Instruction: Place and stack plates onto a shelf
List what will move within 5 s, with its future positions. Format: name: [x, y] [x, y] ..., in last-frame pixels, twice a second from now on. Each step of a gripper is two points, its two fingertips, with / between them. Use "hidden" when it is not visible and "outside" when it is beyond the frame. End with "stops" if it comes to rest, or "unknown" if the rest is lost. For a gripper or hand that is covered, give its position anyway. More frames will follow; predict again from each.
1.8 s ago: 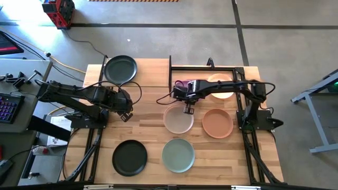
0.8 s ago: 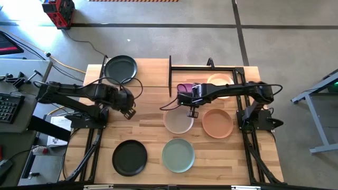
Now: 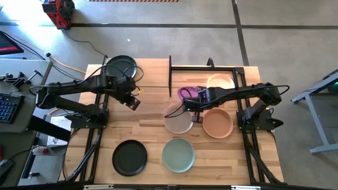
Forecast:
purple plate: [191, 96] [191, 100] [185, 108] [175, 115] [168, 116] [167, 114] [169, 114] [178, 122] [181, 123] [180, 119] [179, 116]
robot's left gripper: [133, 102]/[135, 103] [137, 102]/[139, 103] [140, 100]/[142, 101] [140, 104]/[142, 104] [140, 106]/[142, 106] [147, 107]/[149, 106] [148, 108]/[150, 107] [148, 109]/[150, 108] [148, 112]/[150, 112] stops
robot's right gripper: [195, 105]/[195, 105] [196, 111]/[196, 111] [194, 119]/[194, 119] [186, 125]/[186, 125] [179, 126]/[179, 126] [176, 120]/[176, 120] [178, 119]/[178, 119] [180, 119]/[180, 118] [184, 122]/[184, 122] [184, 128]/[183, 123] [182, 131]/[181, 126]

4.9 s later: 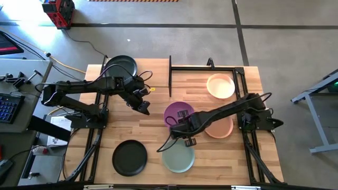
purple plate: [179, 116] [179, 116] [180, 116] [180, 116] [180, 115] [180, 116] [177, 114] [174, 111] [169, 111] [166, 111] [165, 108]
robot's right gripper: [183, 131]/[182, 126] [182, 131]/[181, 127] [180, 134]/[179, 130] [180, 133]/[179, 129] [181, 132]/[181, 132] [182, 130]/[182, 130] [182, 127]/[182, 127] [180, 125]/[180, 125] [176, 125]/[176, 125] [174, 125]/[174, 125] [172, 122]/[172, 122]

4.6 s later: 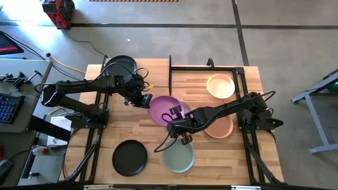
purple plate: [166, 111] [165, 108] [165, 106] [162, 102] [154, 87] [145, 71] [130, 56] [118, 60] [118, 62] [121, 64] [123, 66]
robot's left gripper: [148, 108]/[150, 108] [148, 108]/[150, 108] [149, 107]/[149, 107] [148, 104]/[148, 104] [143, 92]/[143, 92] [132, 76]/[132, 76] [115, 65]/[115, 65] [103, 69]/[103, 69] [103, 69]/[103, 69] [106, 68]/[106, 68] [106, 69]/[108, 68]
robot's right gripper: [173, 124]/[173, 124] [172, 122]/[172, 122] [172, 123]/[172, 123] [175, 117]/[174, 114] [181, 100]/[181, 95] [184, 92]/[184, 87] [185, 92]/[185, 87] stops

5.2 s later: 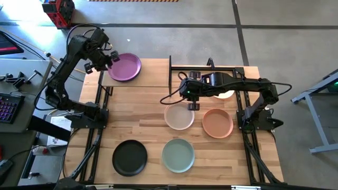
robot's left gripper: [108, 70]/[110, 68] [118, 75]/[120, 75] [124, 90]/[126, 91] [127, 111]/[128, 113] [130, 132]/[130, 135] [125, 139]/[125, 142] [125, 139]/[125, 141] [127, 138]/[127, 141] [129, 140]/[129, 142] stops
robot's right gripper: [186, 94]/[187, 89] [189, 103]/[189, 98] [188, 124]/[188, 119] [189, 129]/[189, 124] [188, 129]/[189, 125] [187, 129]/[188, 125] stops

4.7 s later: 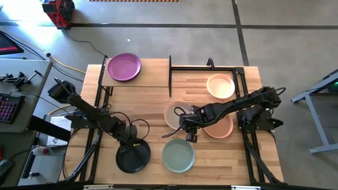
black plate: [133, 156] [134, 156] [135, 157] [135, 157] [136, 156] [136, 156] [135, 154] [134, 158] [142, 141] [143, 106] [132, 71]
robot's left gripper: [128, 140]/[129, 142] [127, 140]/[127, 142] [126, 139]/[127, 141] [125, 140]/[126, 143] [126, 138]/[128, 144] [128, 140]/[130, 145] [128, 141]/[129, 144] [129, 143]/[129, 143] [132, 129]/[132, 129] [129, 99]/[129, 99] [114, 71]/[114, 71]
robot's right gripper: [186, 129]/[187, 124] [185, 129]/[186, 124] [185, 129]/[186, 124] [185, 129]/[186, 124] [185, 129]/[186, 124] [185, 129]/[186, 124] [186, 129]/[186, 124] [186, 129]/[186, 124] [185, 128]/[185, 123] [181, 116]/[181, 111] [179, 96]/[180, 92]

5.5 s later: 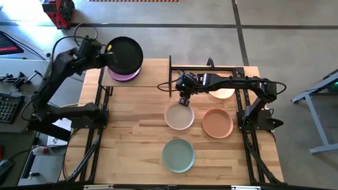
black plate: [124, 56] [125, 59] [125, 62] [125, 64] [125, 66] [125, 66] [125, 66] [125, 66] [124, 66] [121, 65] [118, 64]
robot's left gripper: [107, 59]/[107, 59] [108, 63]/[108, 62] [107, 65]/[107, 65] [108, 67]/[110, 66] [107, 71]/[110, 70] [122, 61]/[125, 61] [139, 58]/[142, 58] [147, 65]/[149, 66] [143, 69]/[146, 70] [140, 69]/[143, 70] [135, 70]/[138, 72]

